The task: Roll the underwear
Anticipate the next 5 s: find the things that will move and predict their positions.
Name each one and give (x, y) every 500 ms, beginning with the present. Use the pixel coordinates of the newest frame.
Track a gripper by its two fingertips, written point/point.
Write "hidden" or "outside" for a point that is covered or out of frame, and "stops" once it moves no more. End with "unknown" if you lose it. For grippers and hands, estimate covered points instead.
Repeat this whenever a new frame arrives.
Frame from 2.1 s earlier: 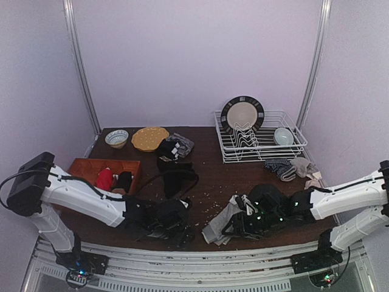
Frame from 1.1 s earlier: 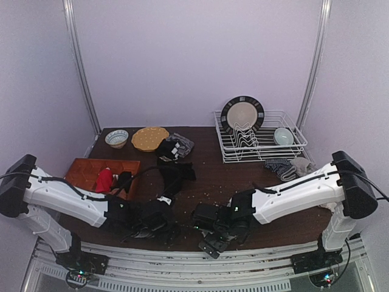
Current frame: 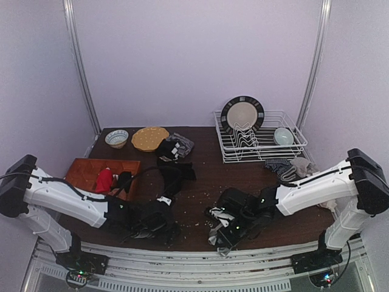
light grey underwear: (227, 231) (229, 232) (231, 233) (232, 234) (233, 234) (234, 235) (235, 233) (237, 231) (238, 229) (237, 230) (236, 233)
left gripper: (169, 245)/(179, 233) (191, 245)/(195, 224) (209, 246)/(209, 218) (215, 247)/(219, 222) (220, 247)/(228, 224) (222, 246)/(231, 227) (222, 243)/(230, 230) (223, 242)/(229, 232) (227, 240)/(229, 235) (225, 242)/(228, 237) (218, 242)/(223, 231)
right gripper: (223, 250)/(217, 243) (223, 248)/(218, 243) (224, 246)/(220, 243) (226, 248)/(222, 244) (227, 249)/(224, 246) (228, 250)/(224, 246) (234, 248)/(229, 243) (256, 245)/(242, 234) (252, 251)/(240, 239) (249, 259)/(235, 247) (248, 255)/(233, 241)

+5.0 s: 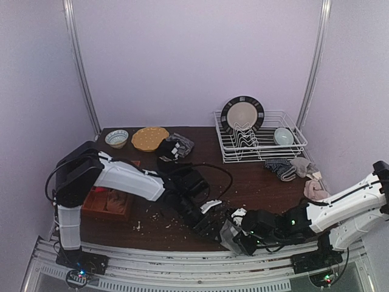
light grey underwear: (236, 233) (233, 233) (233, 233) (235, 232) (237, 231) (239, 230) (241, 229) (242, 229) (240, 229) (237, 231) (243, 231)
left gripper: (218, 242)/(223, 231) (212, 234)/(220, 226) (206, 229)/(215, 219) (214, 235)/(222, 227) (221, 239)/(228, 234) (223, 238)/(229, 234) (223, 238)/(229, 233) (220, 237)/(226, 232) (210, 236)/(217, 230) (196, 236)/(206, 228) (217, 243)/(221, 234)
right gripper: (248, 255)/(233, 240) (241, 246)/(232, 237) (239, 245)/(231, 237) (240, 245)/(232, 236) (242, 245)/(232, 236) (243, 247)/(231, 237) (249, 259)/(231, 245) (246, 261)/(231, 247) (240, 254)/(229, 244) (234, 241)/(229, 236) (241, 239)/(237, 235)

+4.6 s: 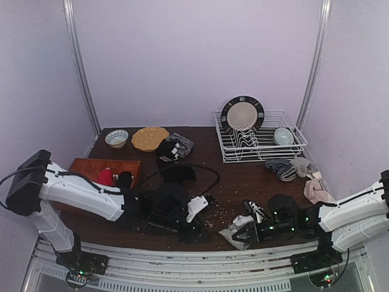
light grey underwear: (238, 231) (245, 231) (253, 231) (255, 231) (257, 231) (243, 230) (229, 231) (224, 232) stops
left gripper: (200, 242)/(209, 233) (224, 244)/(225, 234) (233, 245)/(239, 228) (243, 242)/(247, 230) (249, 239)/(251, 233) (234, 240)/(236, 235) (221, 243)/(223, 238) (216, 243)/(219, 239) (215, 242)/(218, 238) (215, 242)/(218, 238) (211, 242)/(215, 241)
right gripper: (236, 241)/(232, 237) (243, 238)/(239, 235) (250, 241)/(246, 237) (252, 242)/(248, 238) (254, 244)/(248, 238) (252, 239)/(247, 232) (242, 232)/(237, 225) (236, 228)/(230, 221) (241, 234)/(233, 226) (238, 252)/(222, 242) (238, 256)/(219, 244)

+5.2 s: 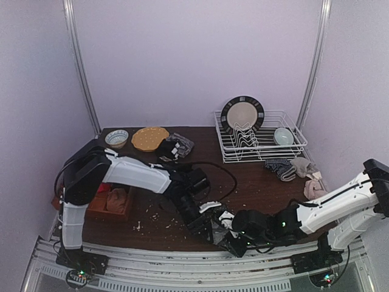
left gripper: (208, 242)/(213, 243) (198, 236)/(207, 228) (185, 229)/(195, 223) (188, 230)/(196, 222) (199, 235)/(205, 224) (210, 239)/(213, 225) (214, 238)/(217, 228) (218, 236)/(221, 231) stops
right gripper: (237, 256)/(219, 245) (230, 254)/(216, 240) (228, 248)/(216, 233) (226, 243)/(217, 231) (225, 240)/(218, 232) (224, 236)/(220, 233) (229, 236)/(225, 233) (234, 236)/(230, 232) (240, 240)/(234, 235) (241, 243)/(234, 236) (239, 241)/(231, 232)

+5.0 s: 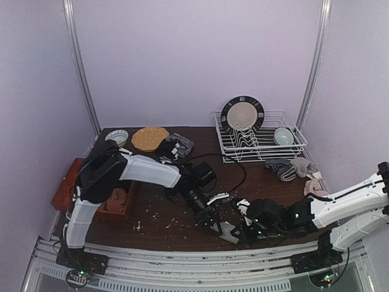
light grey underwear: (226, 232) (223, 228) (218, 224) (216, 224) (216, 224) (216, 223) (215, 221) (198, 219) (156, 189) (108, 179) (104, 180)
left gripper: (218, 235)/(222, 232) (200, 224)/(208, 220) (211, 229)/(216, 221) (210, 228)/(217, 217) (210, 228)/(220, 216) (211, 224)/(219, 216) (213, 221)/(217, 216) (199, 220)/(202, 216) (159, 191)/(162, 186) (110, 180)/(114, 176) (106, 181)/(110, 179)
right gripper: (239, 242)/(231, 232) (234, 237)/(227, 229) (224, 229)/(220, 225) (223, 228)/(218, 224) (222, 228)/(218, 224) (223, 228)/(218, 223) (224, 227)/(219, 222) (233, 221)/(229, 216) (234, 222)/(230, 218) (228, 225)/(223, 221) (226, 227)/(222, 222)

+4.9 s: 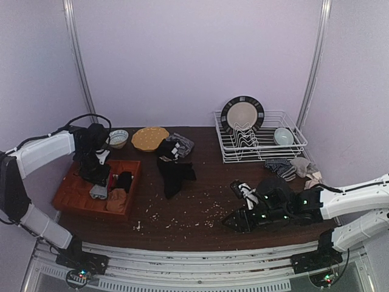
light grey underwear: (100, 186) (117, 164) (126, 154) (127, 157) (128, 161) (128, 162) (128, 165) (128, 170) stops
left gripper: (102, 186)/(106, 184) (118, 164)/(122, 162) (127, 154)/(132, 152) (128, 158)/(132, 156) (129, 162)/(133, 160) (129, 163)/(134, 162) (129, 166)/(134, 164) (128, 174)/(133, 172) (127, 177)/(133, 175) (126, 175)/(134, 173) (118, 154)/(122, 146)
right gripper: (226, 226)/(222, 221) (225, 229)/(221, 225) (224, 229)/(219, 225) (223, 226)/(218, 222) (222, 224)/(217, 219) (224, 226)/(219, 221) (224, 226)/(219, 221) (224, 226)/(219, 222) (225, 227)/(220, 223) (226, 229)/(221, 225) (237, 207)/(232, 199)

